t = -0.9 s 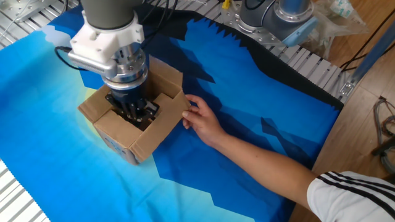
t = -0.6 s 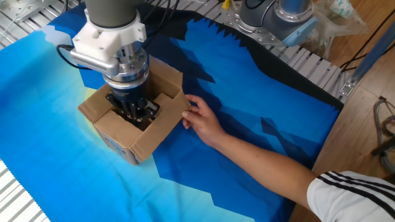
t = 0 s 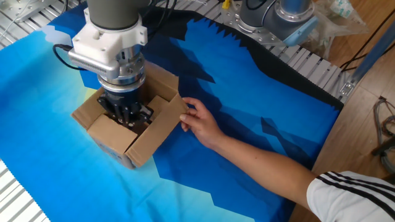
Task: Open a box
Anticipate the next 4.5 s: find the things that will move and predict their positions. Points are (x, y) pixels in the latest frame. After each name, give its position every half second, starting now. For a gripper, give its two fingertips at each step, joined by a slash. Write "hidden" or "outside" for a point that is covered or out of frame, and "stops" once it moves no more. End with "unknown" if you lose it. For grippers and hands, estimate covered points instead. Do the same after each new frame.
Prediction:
gripper: (130, 127)/(129, 127) (127, 128)/(127, 128) (116, 131)/(116, 130) (104, 144)/(104, 144) (100, 162)/(100, 162) (100, 170)/(99, 170) (105, 169)/(105, 169) (103, 144)/(102, 143) (106, 115)/(106, 115) (108, 105)/(108, 104)

